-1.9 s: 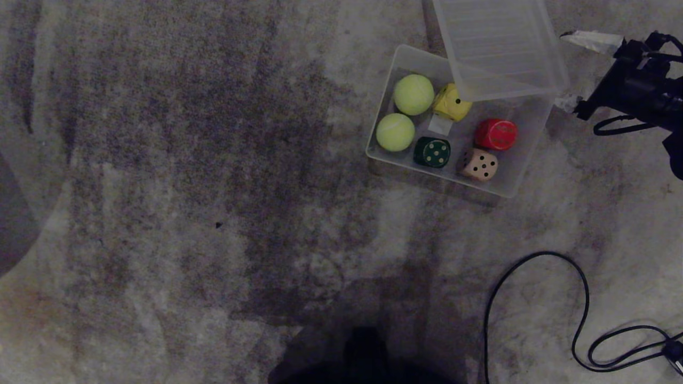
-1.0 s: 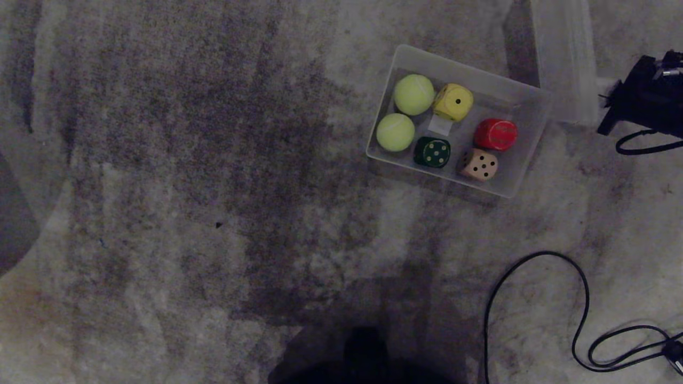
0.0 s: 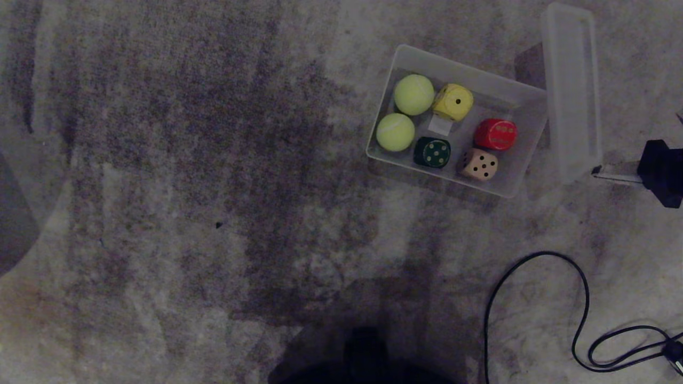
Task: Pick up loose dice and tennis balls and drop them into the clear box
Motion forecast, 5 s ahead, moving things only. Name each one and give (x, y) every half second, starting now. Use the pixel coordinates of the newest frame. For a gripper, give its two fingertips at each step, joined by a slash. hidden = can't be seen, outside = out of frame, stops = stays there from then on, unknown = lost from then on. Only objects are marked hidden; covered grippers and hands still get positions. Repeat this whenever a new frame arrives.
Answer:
translucent plastic lid: (572, 93) (572, 93) (572, 93) (572, 93) (572, 93) (576, 85) (572, 80) (539, 111) (504, 156) (498, 128) (484, 104)
robot's right gripper: (602, 191)/(602, 192) (629, 197)/(634, 202) (615, 193)/(627, 224) (620, 151)/(613, 198) (601, 136)/(585, 189) (590, 152)/(582, 183) (598, 163)/(598, 164) (600, 182)/(600, 183) (580, 205)/(581, 205) (567, 178)/(568, 179) (548, 157)/(549, 157)

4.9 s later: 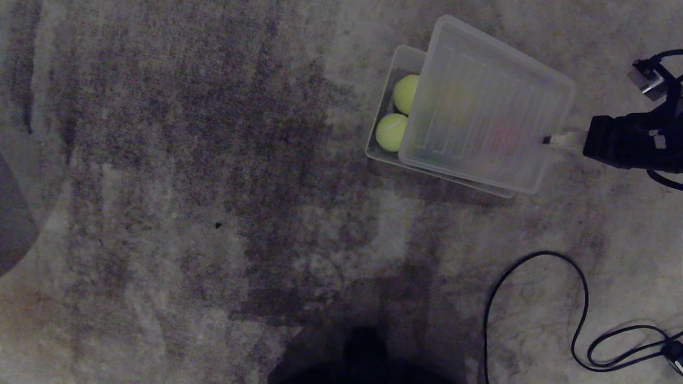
translucent plastic lid: (486, 107) (476, 90) (452, 114) (444, 117) stops
robot's right gripper: (551, 159)/(552, 160) (529, 150)/(530, 150) (511, 173)/(511, 173) (515, 167)/(517, 168) (515, 164)/(537, 171) (556, 152)/(578, 172) (573, 182)/(574, 183) (544, 166)/(545, 167) (516, 117)/(516, 118) (491, 126)/(492, 127) (495, 128)/(495, 129)

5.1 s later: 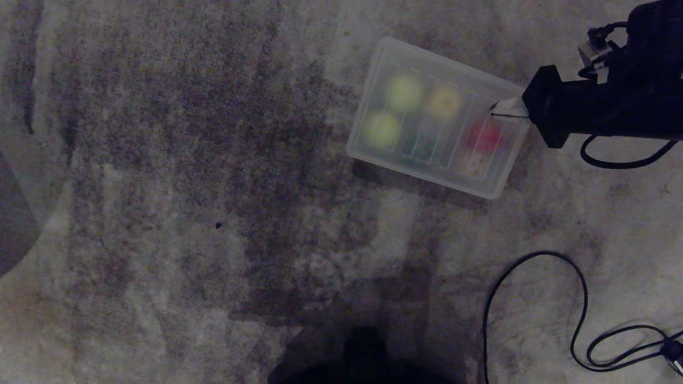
translucent plastic lid: (443, 118) (447, 121) (447, 121) (447, 121) (447, 121) (447, 121) (447, 121) (447, 121) (445, 122) (434, 138) (424, 156)
clear plastic box: (446, 124) (446, 124) (446, 124) (446, 124) (446, 124) (446, 124) (446, 124) (446, 124) (444, 126) (433, 141) (423, 159)
robot's right gripper: (497, 130)/(498, 131) (515, 127)/(516, 128) (522, 118)/(523, 119) (564, 165)/(565, 166) (645, 329)/(647, 329) outside outside stops

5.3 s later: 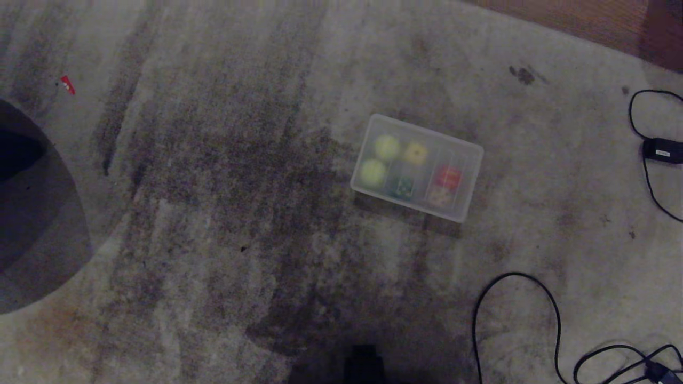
translucent plastic lid: (417, 167) (411, 183) (406, 198) (402, 213) (399, 227) (395, 242) (394, 257) (393, 273) (392, 286) (394, 289) (447, 304)
clear plastic box: (416, 171) (409, 187) (404, 202) (401, 216) (397, 231) (394, 246) (393, 262) (392, 277) (390, 290) (393, 293) (446, 309)

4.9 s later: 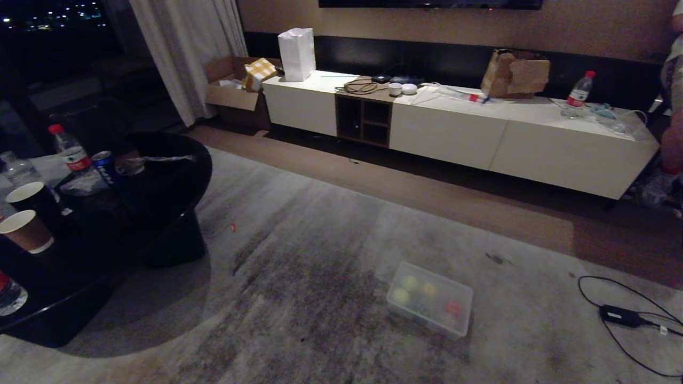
translucent plastic lid: (430, 298) (496, 324) (566, 368) hidden hidden hidden hidden hidden (615, 359) (599, 331) (594, 323)
clear plastic box: (429, 302) (493, 328) (561, 371) hidden hidden hidden hidden hidden (609, 363) (594, 335) (590, 327)

